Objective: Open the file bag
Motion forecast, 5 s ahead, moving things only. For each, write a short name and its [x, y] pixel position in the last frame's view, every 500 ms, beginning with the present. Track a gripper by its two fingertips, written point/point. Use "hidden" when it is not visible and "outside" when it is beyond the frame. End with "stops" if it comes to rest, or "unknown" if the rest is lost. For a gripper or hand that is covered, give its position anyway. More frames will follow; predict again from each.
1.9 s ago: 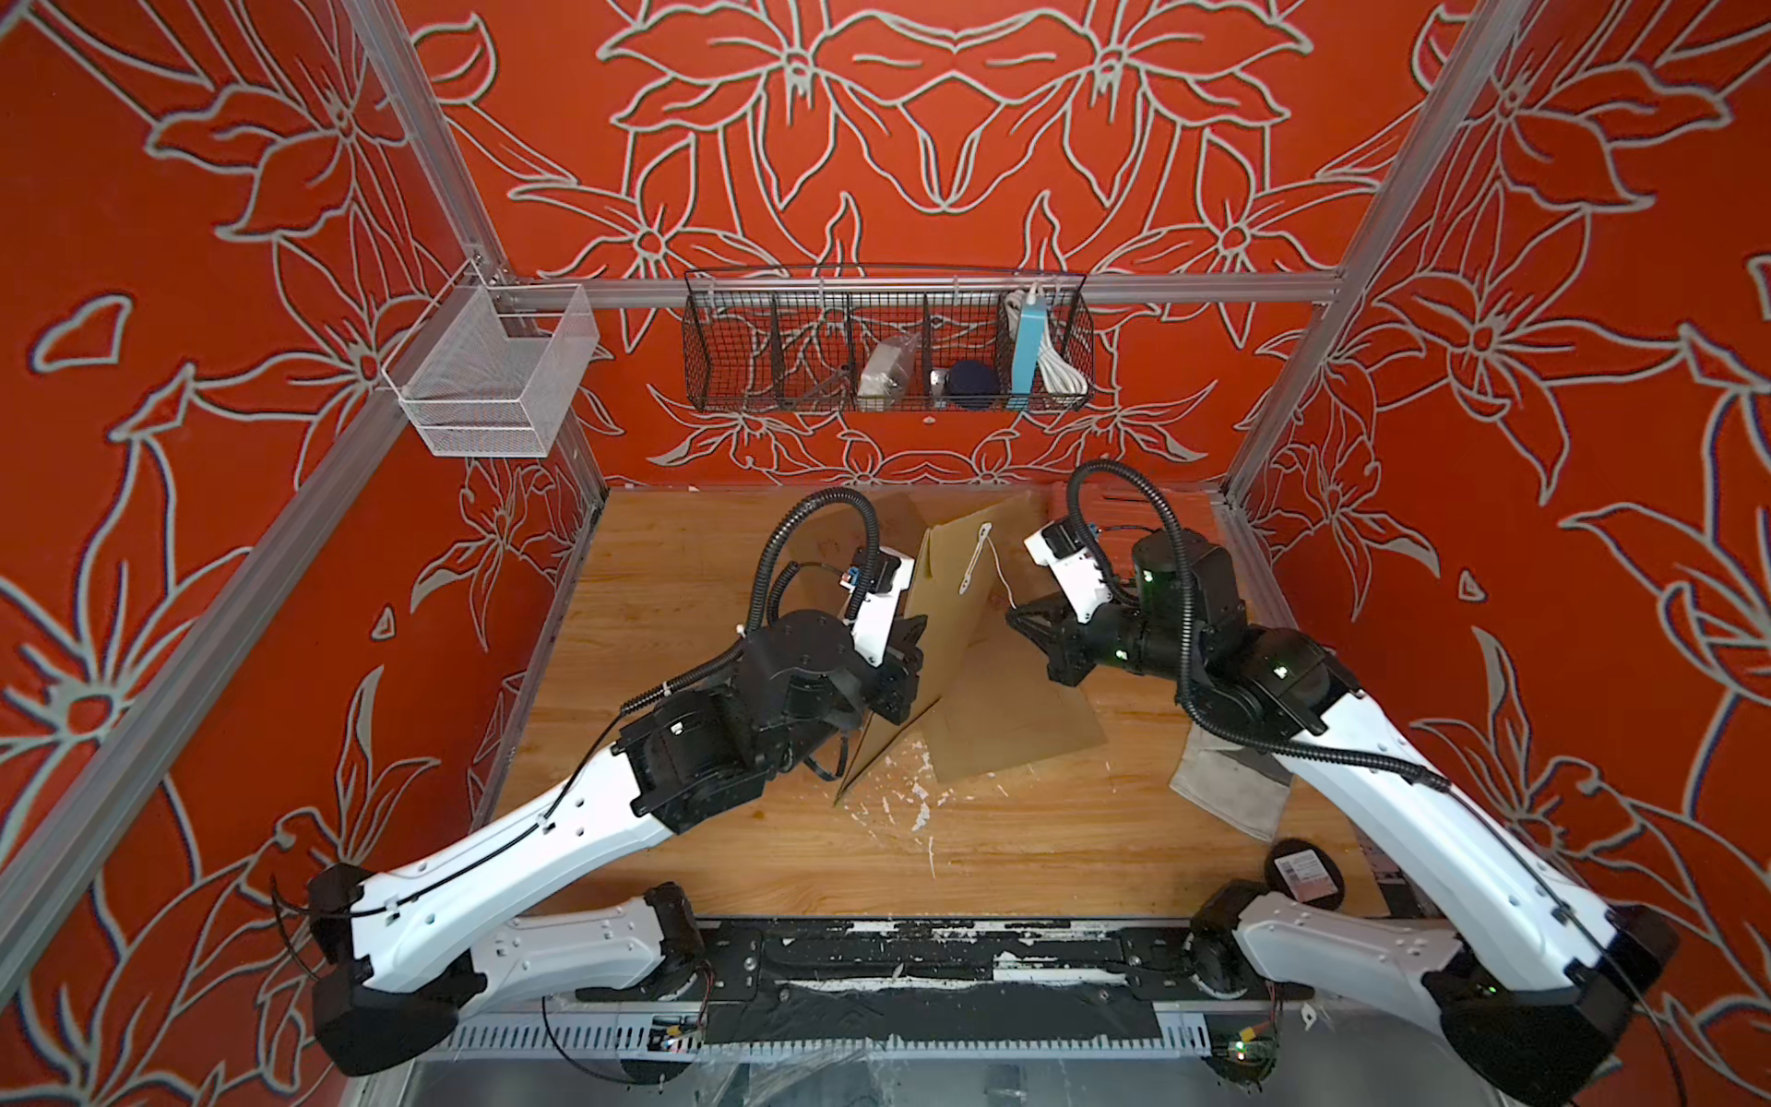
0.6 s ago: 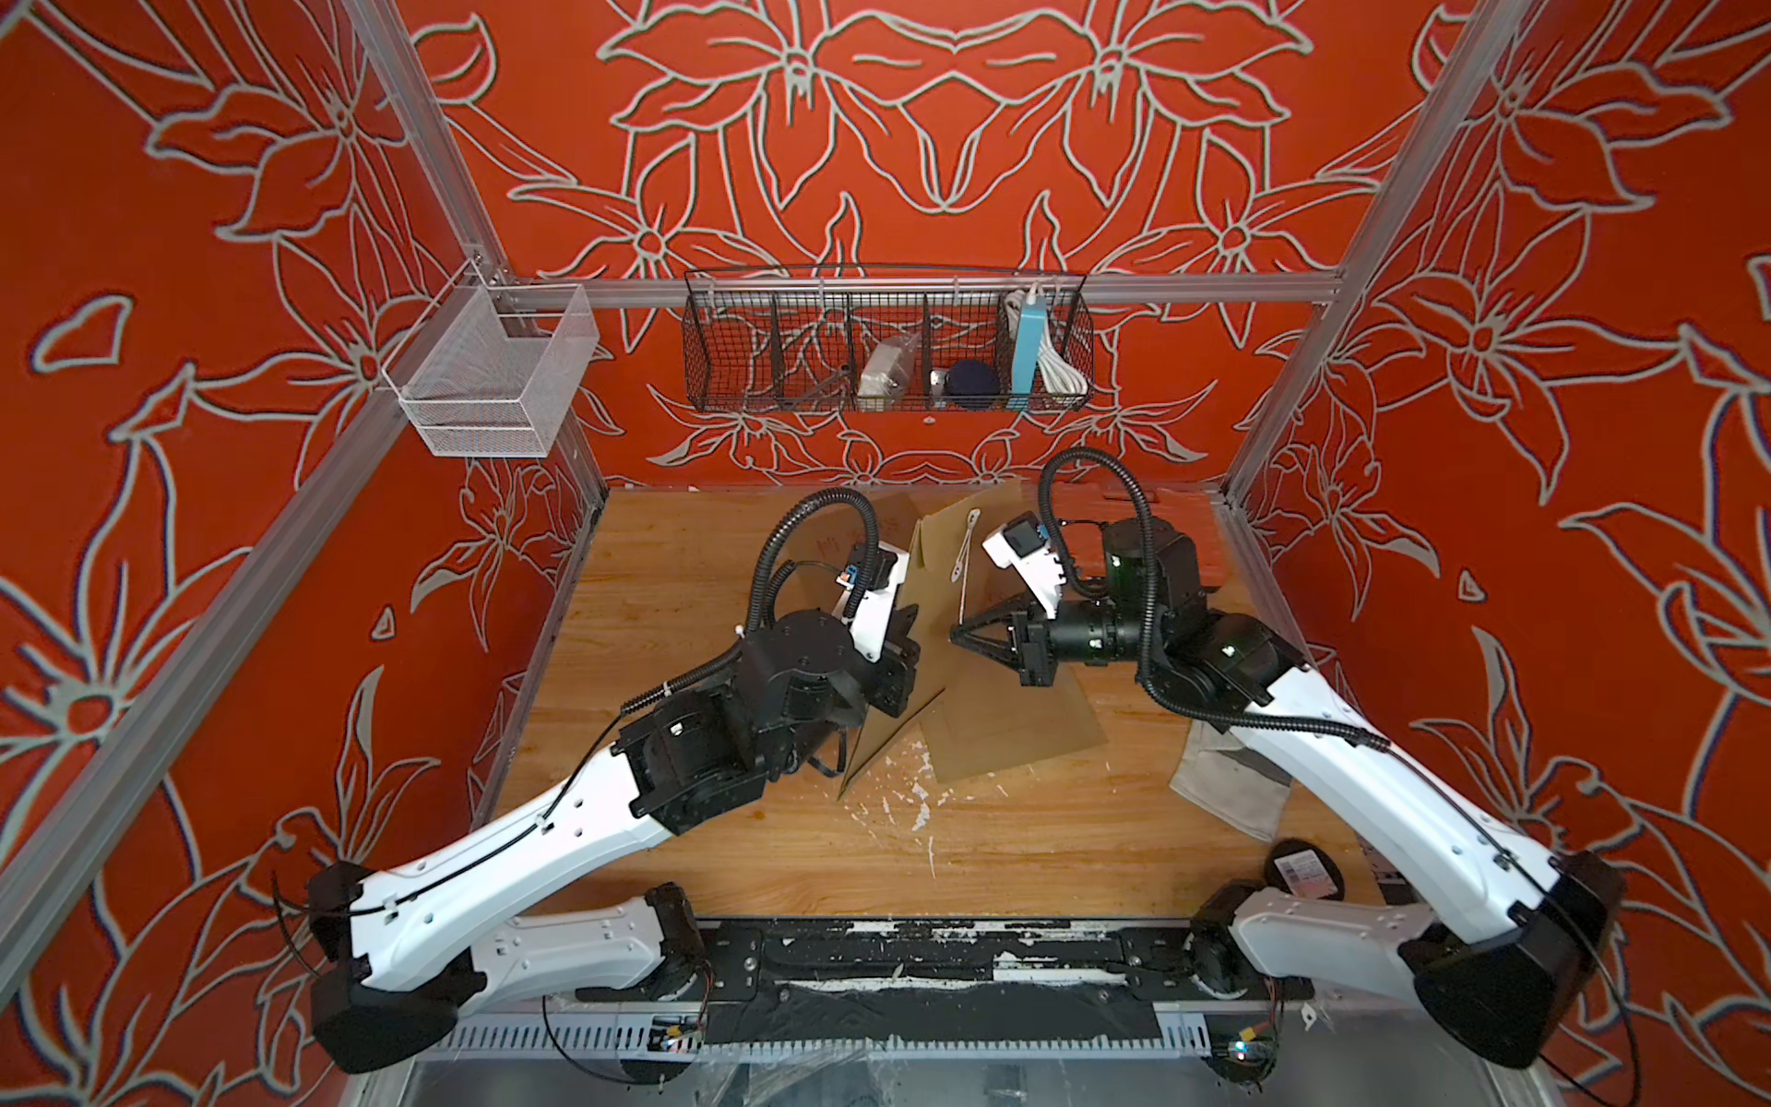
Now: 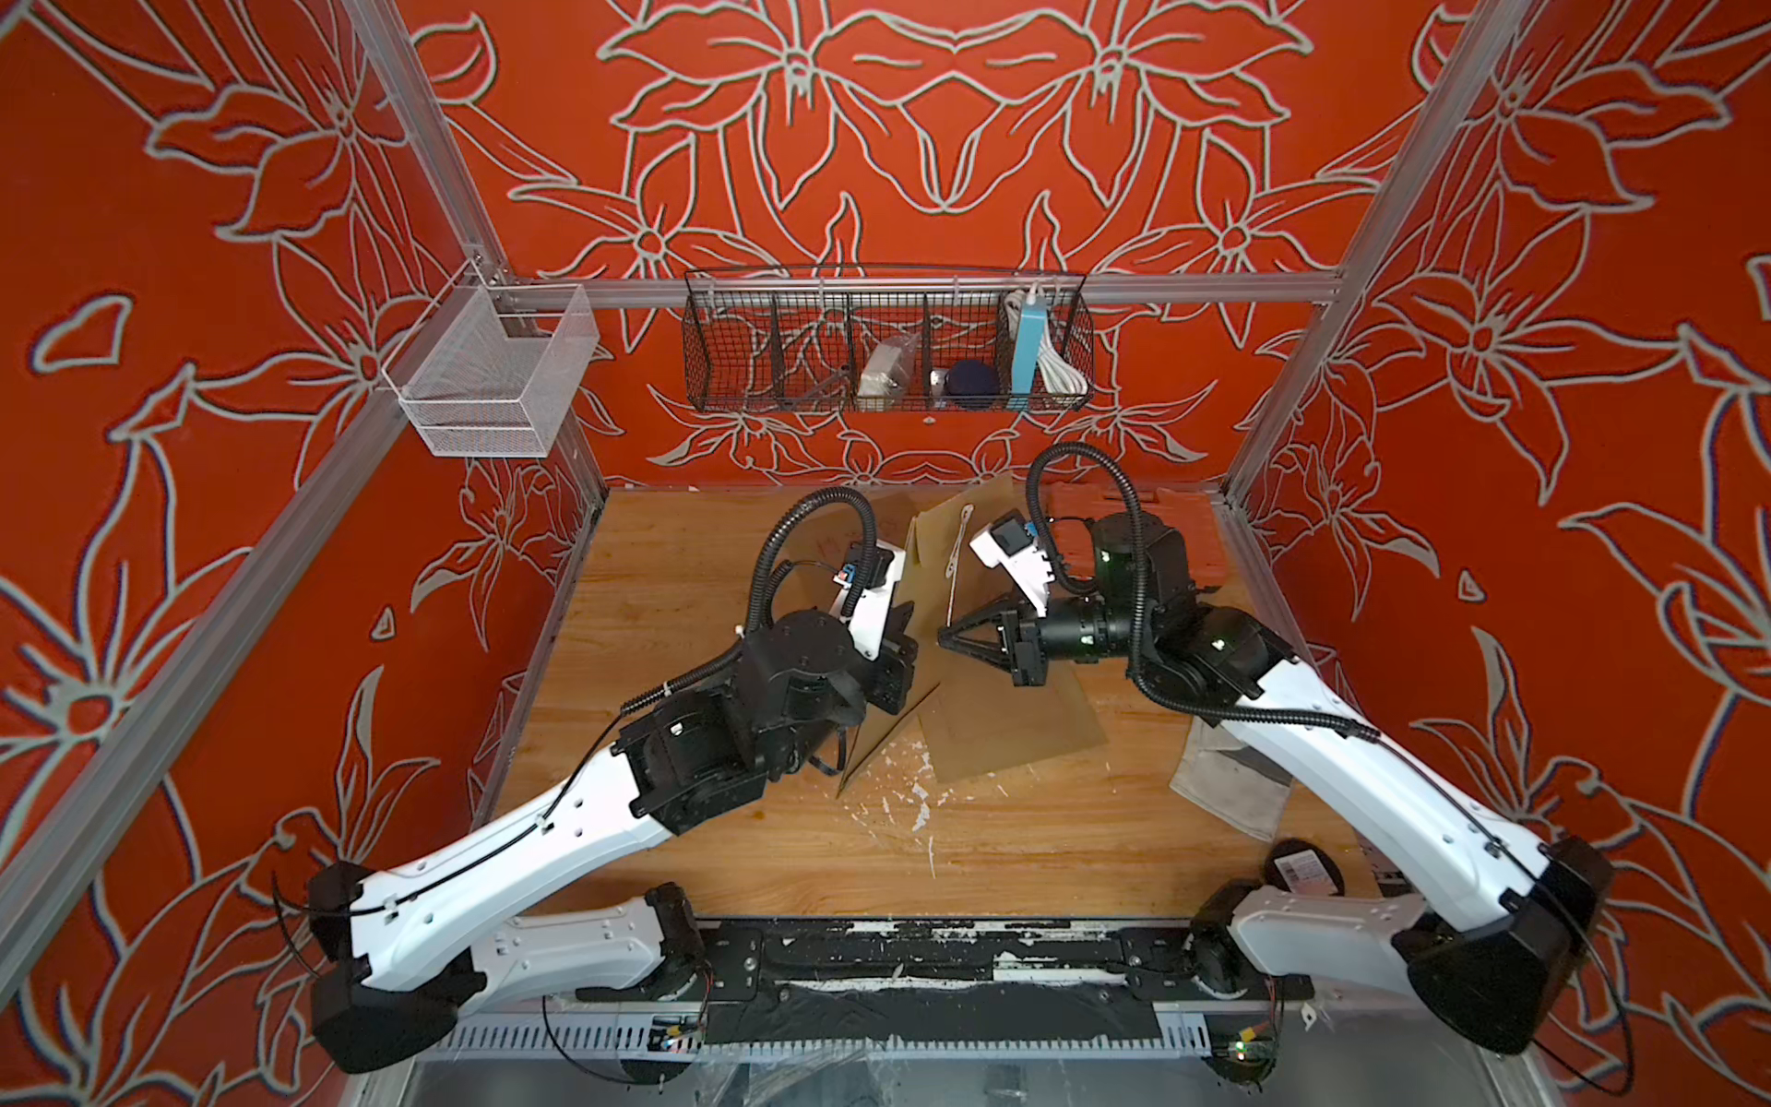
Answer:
brown string-tie file bag: [910, 628] [913, 636] [920, 667] [921, 685] [926, 696] [932, 707] [935, 706] [929, 653] [934, 607] [933, 568] [921, 549]
robot's left gripper: [909, 605]/[912, 606] [909, 611]/[912, 612] [909, 643]/[911, 645] [913, 659]/[915, 661] [918, 668]/[921, 670] [922, 679]/[924, 681] [930, 679]/[932, 680] [892, 632]/[894, 634] [882, 561]/[884, 562] [881, 530]/[882, 530] [872, 515]/[873, 515]
robot's right gripper: [939, 639]/[939, 638] [950, 631]/[951, 629] [1009, 601]/[1010, 600] [1007, 587]/[1008, 586] [1022, 543]/[1023, 541] [1060, 526]/[1062, 525] [1107, 533]/[1109, 533] [1082, 573]/[1084, 572] [1058, 582]/[1060, 581] [1053, 584]/[1055, 583] [1048, 601]/[1050, 600]

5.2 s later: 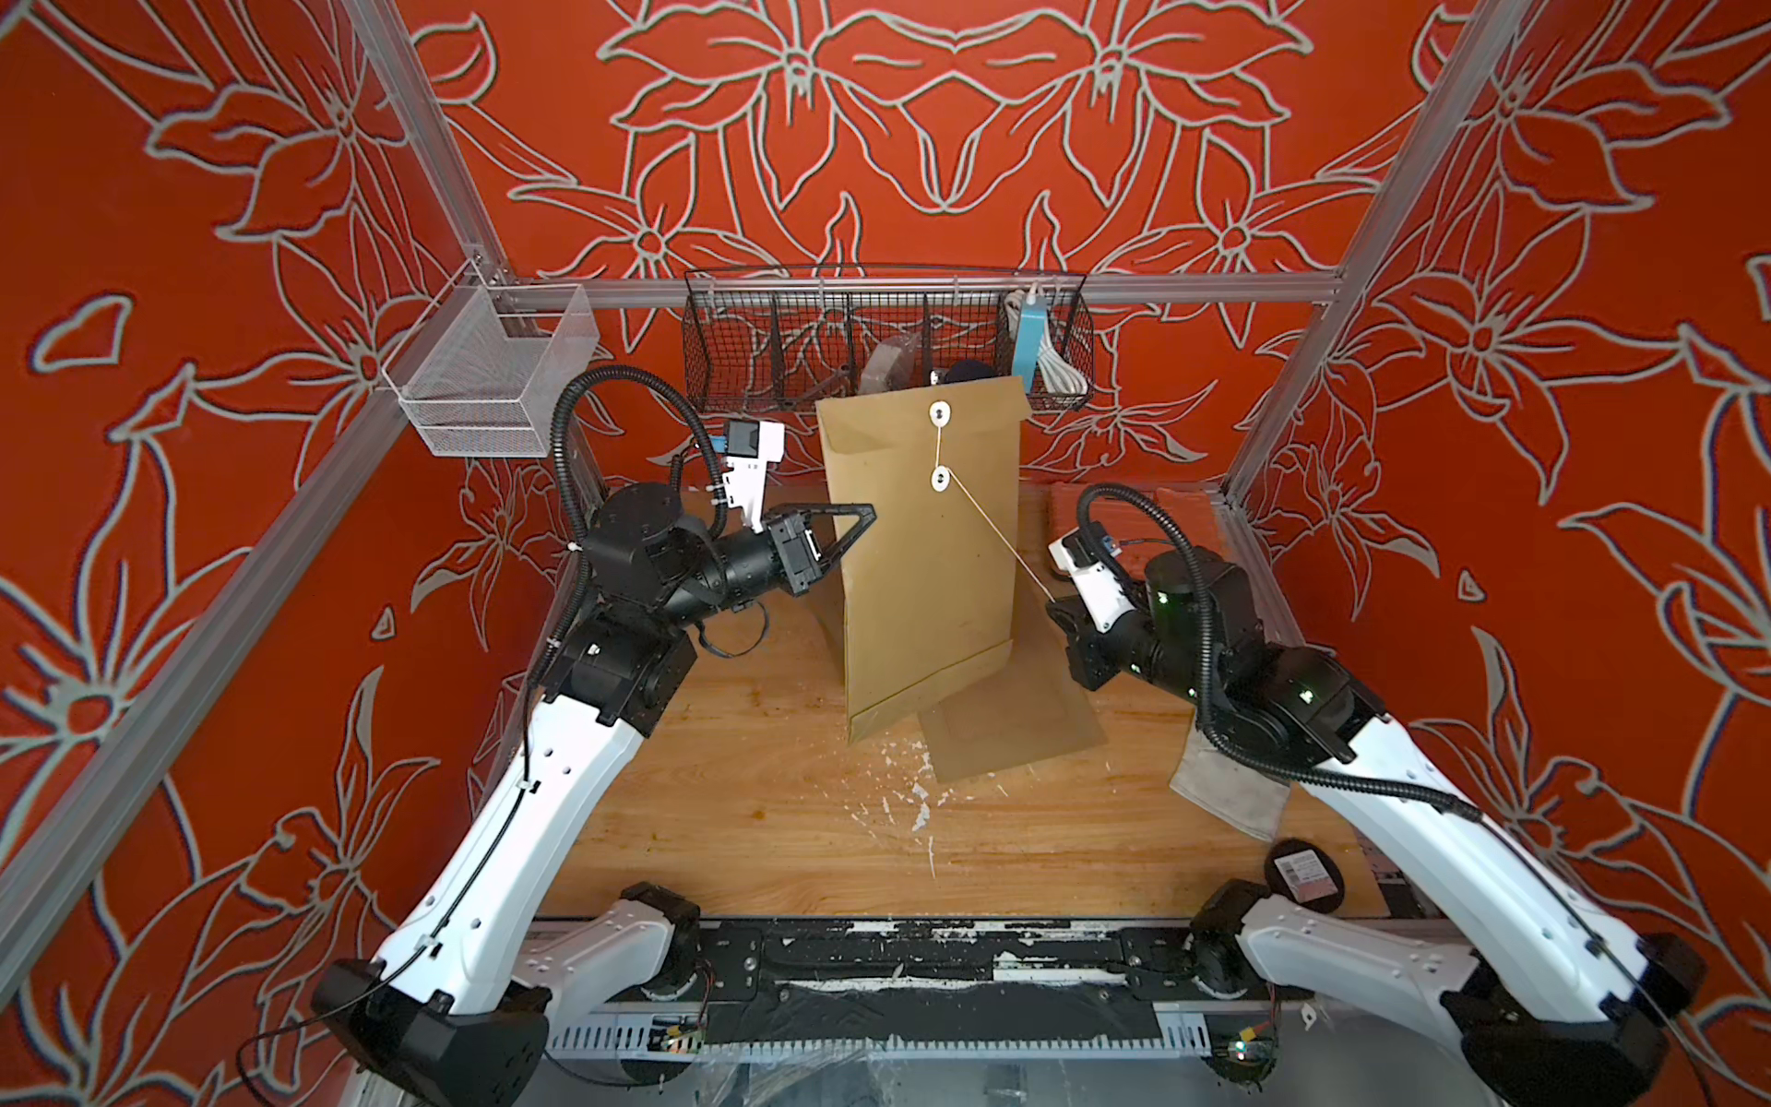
brown string-tie file bag: [921, 545] [916, 538] [912, 532] [897, 549] [904, 564] [890, 557] [883, 553] [877, 553] [859, 578] [846, 618] [855, 649]
robot's left gripper: [871, 513]/[872, 513] [865, 507]/[866, 507] [857, 501]/[858, 501] [855, 524]/[857, 524] [867, 536]/[870, 536] [859, 531]/[862, 531] [858, 528]/[860, 528] [855, 527]/[858, 527] [837, 550]/[839, 550] [809, 606]/[812, 606] [824, 639]/[826, 639]
robot's right gripper: [1047, 608]/[1048, 607] [1034, 623]/[1035, 622] [1010, 641]/[1011, 640] [984, 629]/[985, 628] [944, 638]/[945, 637] [921, 667]/[922, 665] [901, 688]/[901, 686] [884, 697]/[885, 696] [942, 626]/[943, 625] [1054, 550]/[1056, 550] [1087, 513]/[1089, 513]

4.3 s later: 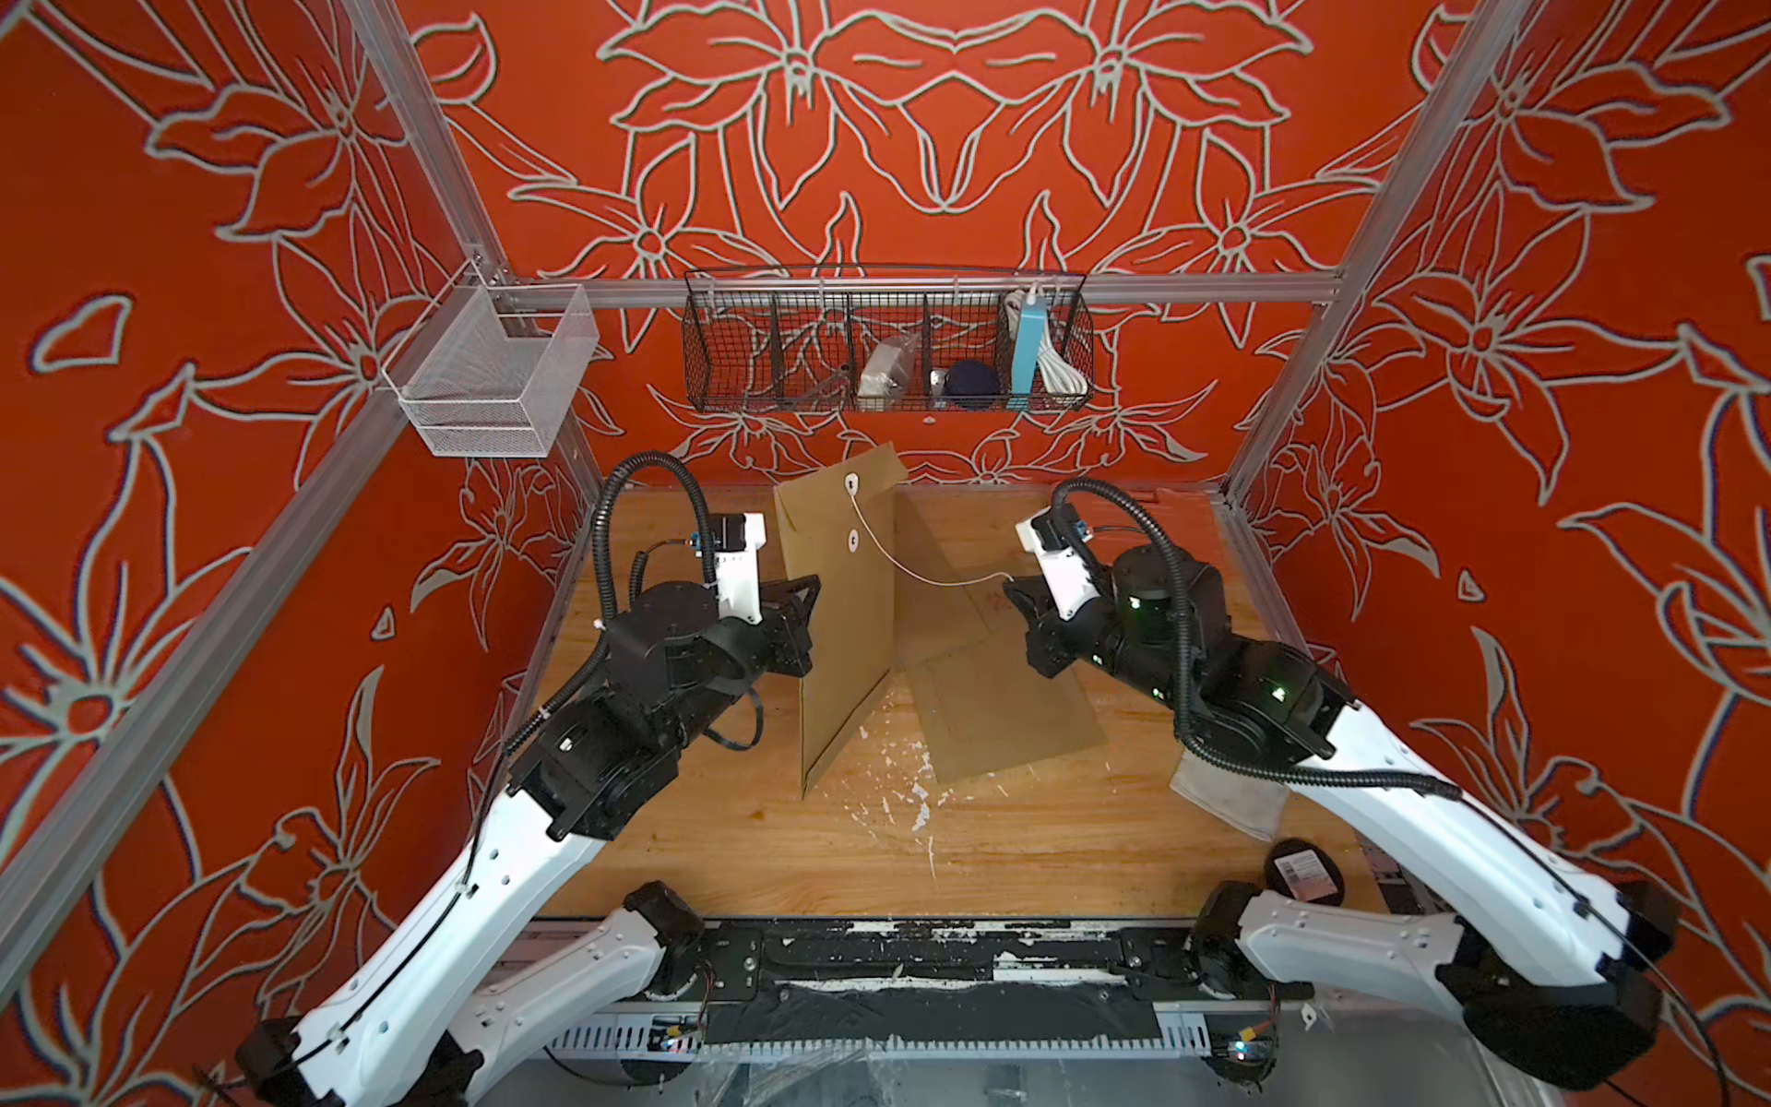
brown string-tie file bag: [841, 603] [851, 634] [860, 666] [867, 693] [871, 713] [875, 702] [888, 684] [889, 645] [883, 601] stops
robot's left gripper: [815, 580]/[818, 580] [821, 625]/[823, 625] [822, 651]/[824, 652] [834, 666]/[836, 667] [844, 676]/[846, 677] [843, 670]/[845, 670] [835, 646]/[835, 646] [825, 617]/[826, 617] [824, 580]/[824, 581] stops
robot's right gripper: [1006, 584]/[1008, 583] [1082, 515]/[1083, 514] [1095, 520]/[1097, 520] [1108, 486]/[1110, 485] [1042, 428]/[1044, 427] [954, 449]/[1001, 437] [1021, 496]/[1071, 506] [1057, 522]/[1097, 533] [1042, 536]/[1062, 517] [1016, 533]/[1026, 508] [1004, 492]/[1009, 475]

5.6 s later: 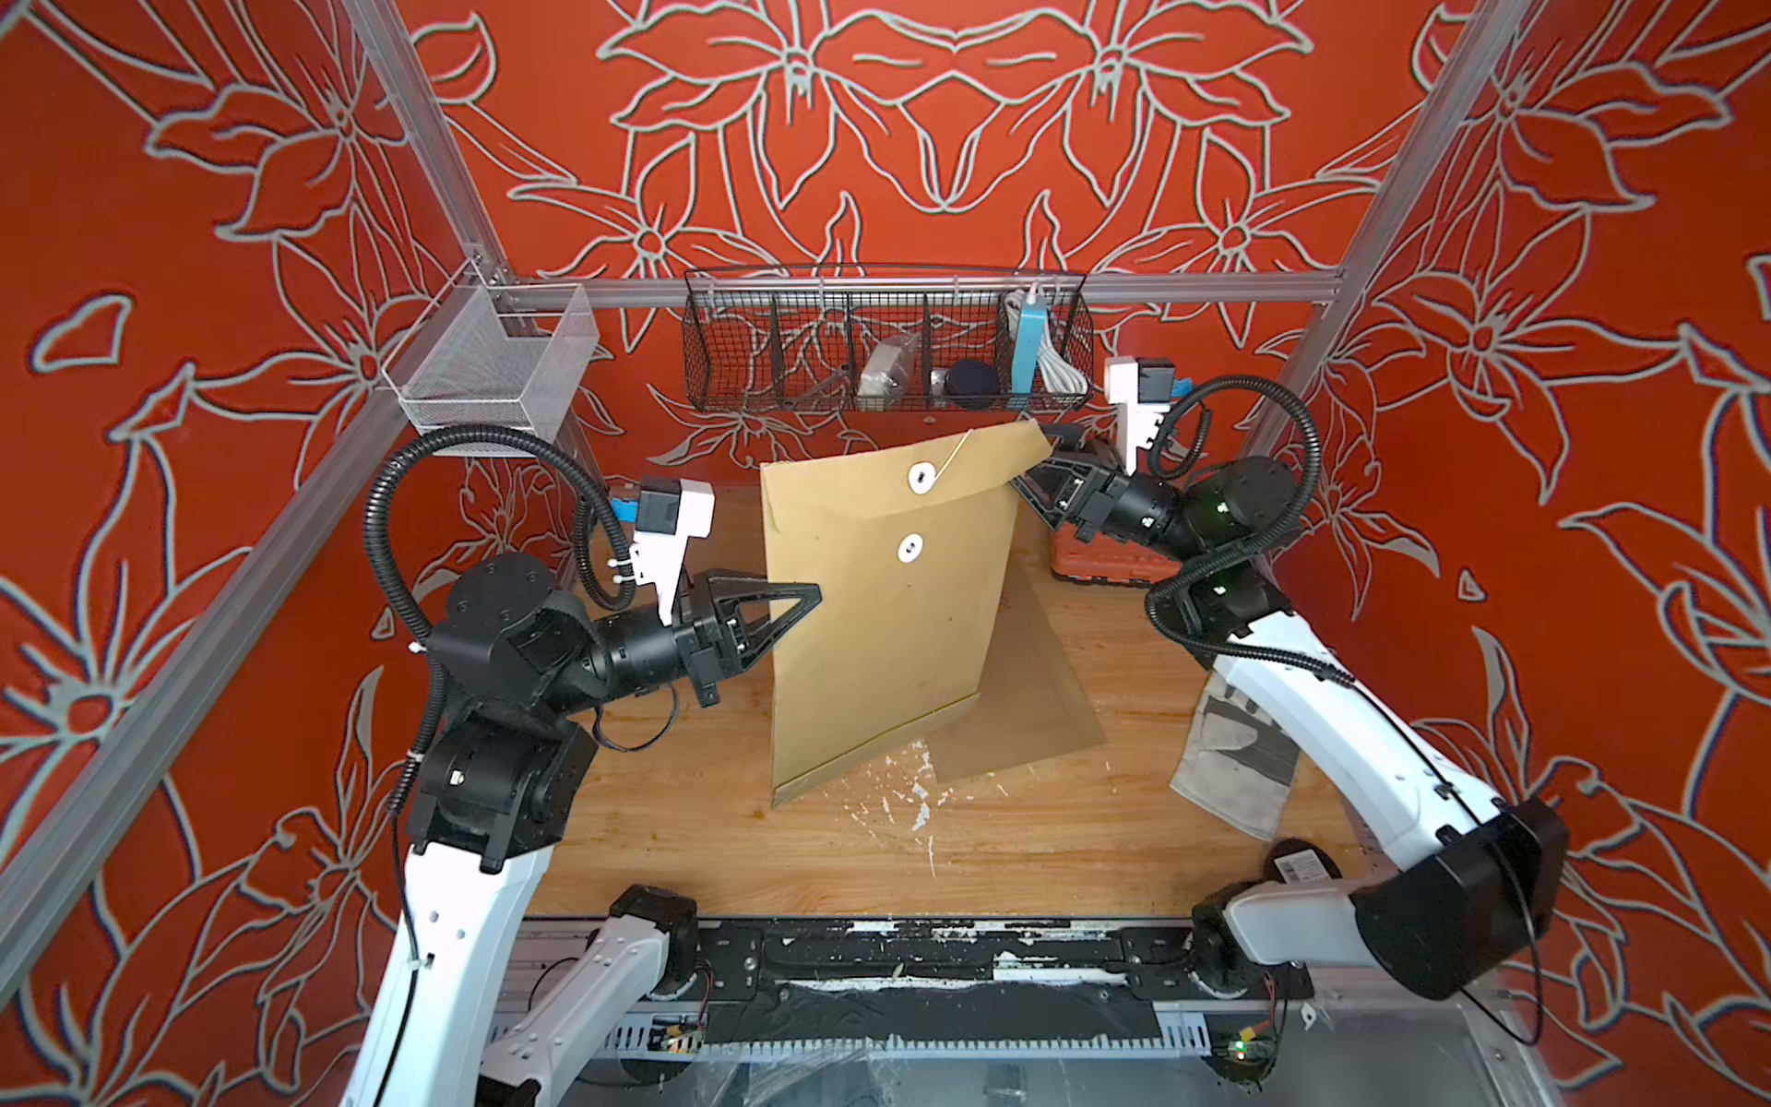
brown string-tie file bag: [888, 598] [896, 610] [903, 616] [948, 584] [930, 592] [850, 661] [789, 689] [742, 723] [727, 743] stops
robot's left gripper: [819, 588]/[820, 590] [821, 604]/[822, 606] [822, 607]/[823, 608] [777, 583]/[809, 596] [691, 627]/[756, 622] [685, 637]/[764, 629] [723, 681]/[795, 666] [732, 693]/[799, 669] [735, 704]/[801, 680] [792, 710]/[849, 695] [870, 654]/[899, 648]
robot's right gripper: [996, 454]/[994, 432] [1001, 449]/[998, 428] [995, 453]/[995, 452] [1016, 478]/[1016, 477] [973, 513]/[974, 512] [888, 525]/[889, 525] [835, 561]/[836, 561] [785, 594]/[786, 594] [769, 613]/[811, 610] [874, 621]/[930, 610] [974, 599]/[1012, 606]

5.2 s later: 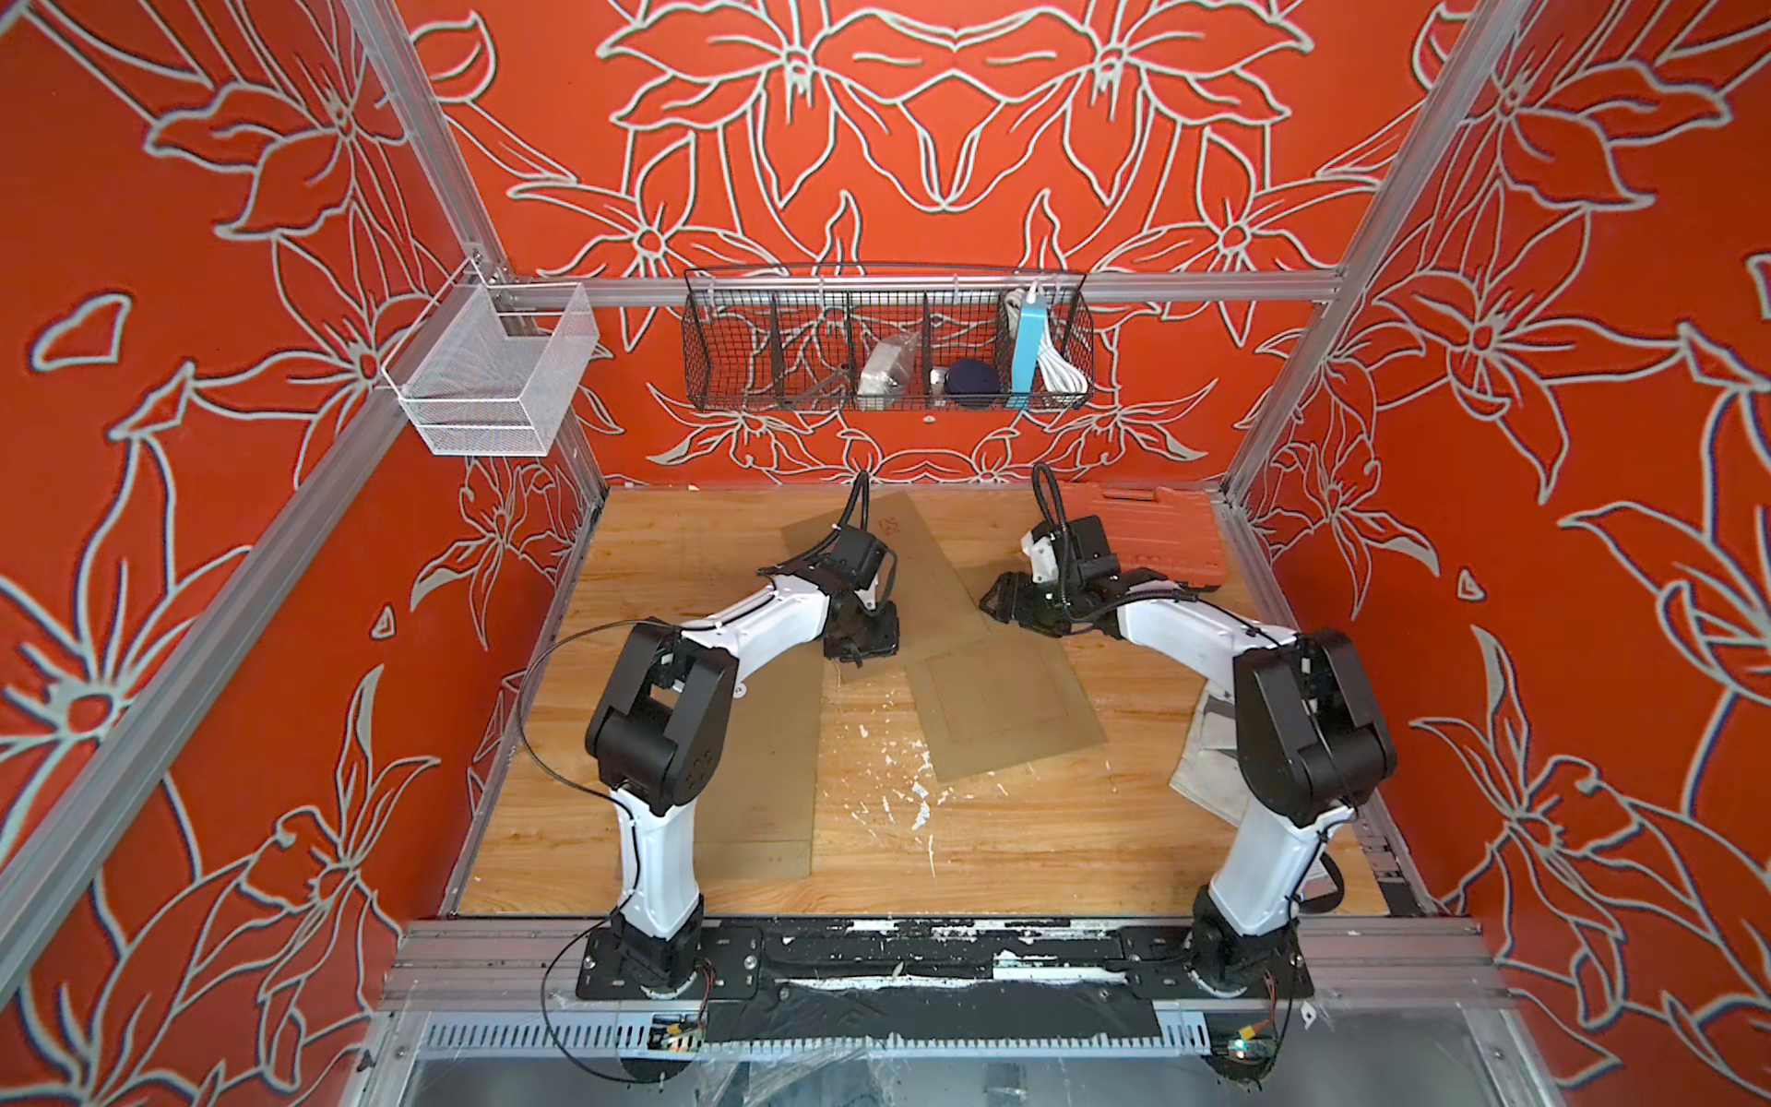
brown string-tie file bag: [875, 584] [877, 584] [880, 584] [877, 584] [875, 584] [872, 584] [882, 584] [914, 582] [939, 590] [949, 605] [951, 617]
robot's left gripper: [874, 651]/[897, 647] [866, 661]/[886, 660] [864, 668]/[880, 667] [870, 674]/[882, 673] [870, 674]/[883, 674] [873, 673]/[883, 673] [871, 671]/[893, 671] [854, 578]/[923, 565] [851, 577]/[917, 543] [856, 587]/[919, 547] [849, 595]/[912, 554]
robot's right gripper: [982, 604]/[1014, 615] [977, 615]/[1004, 629] [970, 617]/[995, 633] [964, 608]/[984, 627] [960, 597]/[974, 616] [956, 598]/[964, 609] [961, 602]/[962, 603] [1002, 598]/[1003, 598] [1028, 626]/[1030, 625] [1048, 644]/[1049, 643] [1036, 655]/[1038, 654]

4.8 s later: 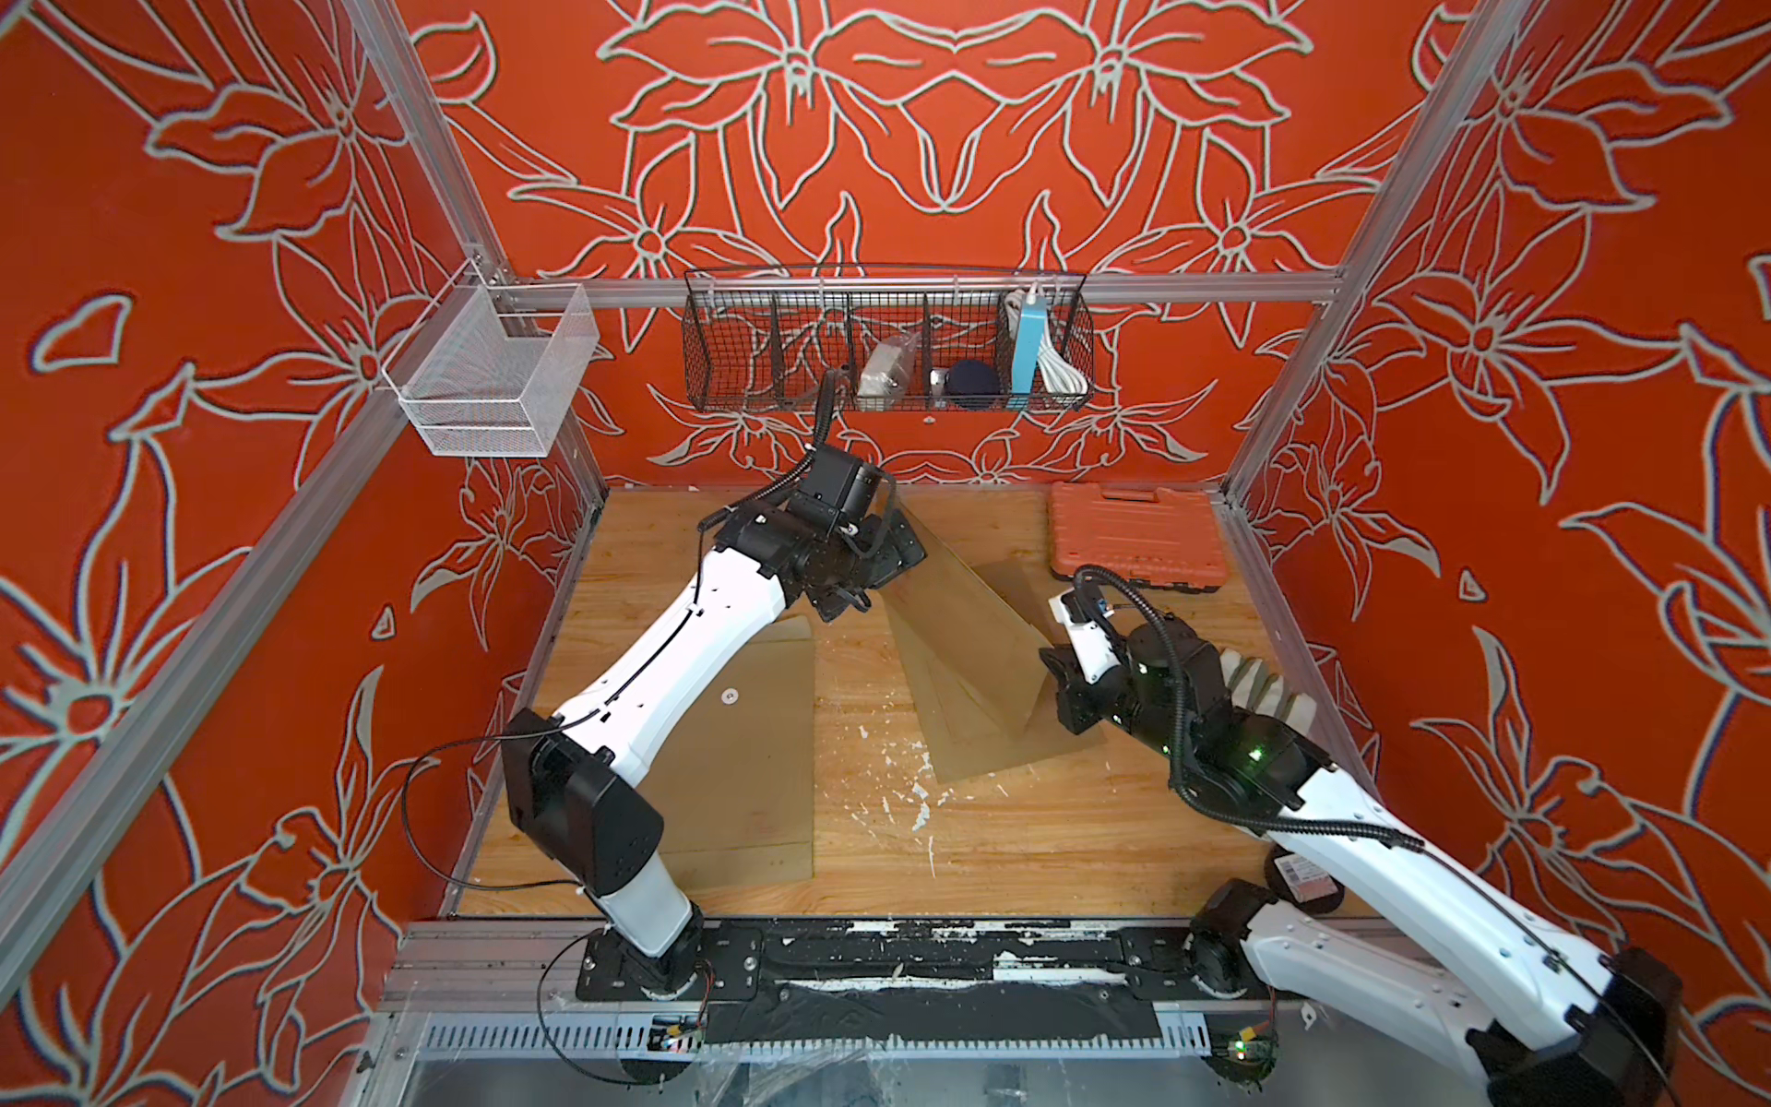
brown string-tie file bag: [955, 614] [946, 620] [937, 630] [930, 634] [928, 632] [927, 638] [894, 617] [888, 606] [928, 599] [953, 586] [959, 576]
robot's left gripper: [853, 592]/[916, 551] [847, 599]/[910, 557] [857, 596]/[908, 563] [870, 597]/[903, 577] [878, 598]/[899, 585] [884, 597]/[890, 594] [858, 582]/[860, 581] [863, 584]/[865, 584] [879, 591]/[881, 592] [890, 585]/[892, 586] [864, 556]/[879, 561]
robot's right gripper: [1041, 652]/[1043, 651] [1027, 663]/[1028, 662] [1004, 679]/[1006, 678] [992, 684]/[993, 682] [986, 682]/[988, 681] [985, 683]/[986, 681] [1020, 663]/[1058, 636] [1028, 625]/[1066, 613] [1020, 566]/[1042, 561] [1017, 537]/[1014, 536] [1030, 532]/[1030, 531]

